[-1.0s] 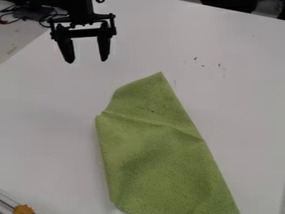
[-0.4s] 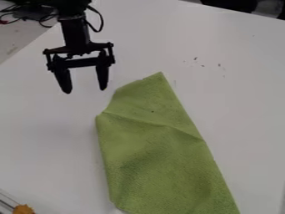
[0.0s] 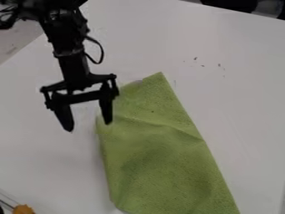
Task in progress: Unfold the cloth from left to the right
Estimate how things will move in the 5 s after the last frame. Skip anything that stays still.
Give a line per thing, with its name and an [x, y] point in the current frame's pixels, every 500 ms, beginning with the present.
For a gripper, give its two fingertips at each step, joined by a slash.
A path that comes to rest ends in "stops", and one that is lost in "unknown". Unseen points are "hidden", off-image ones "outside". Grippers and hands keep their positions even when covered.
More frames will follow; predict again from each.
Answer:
green cloth: [159, 159] [159, 159] [159, 159] [158, 159] [158, 159] [163, 159] [167, 153] [175, 138] [189, 123] [192, 120] [192, 121]
black robot gripper: [69, 130]/[108, 124] [81, 172]/[121, 163] [87, 179]/[121, 172] [98, 177]/[118, 172] [104, 172]/[116, 171] [121, 150]/[130, 150] [156, 117]/[165, 116] [195, 93]/[204, 92] [226, 75]/[235, 75] [226, 77]/[238, 76] [216, 92]/[240, 88]

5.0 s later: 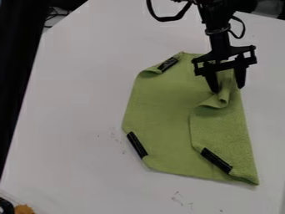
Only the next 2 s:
black robot gripper: [216, 92]/[240, 88] [210, 75]/[246, 70] [181, 73]/[218, 70] [137, 78]/[175, 79] [109, 76]/[147, 78]

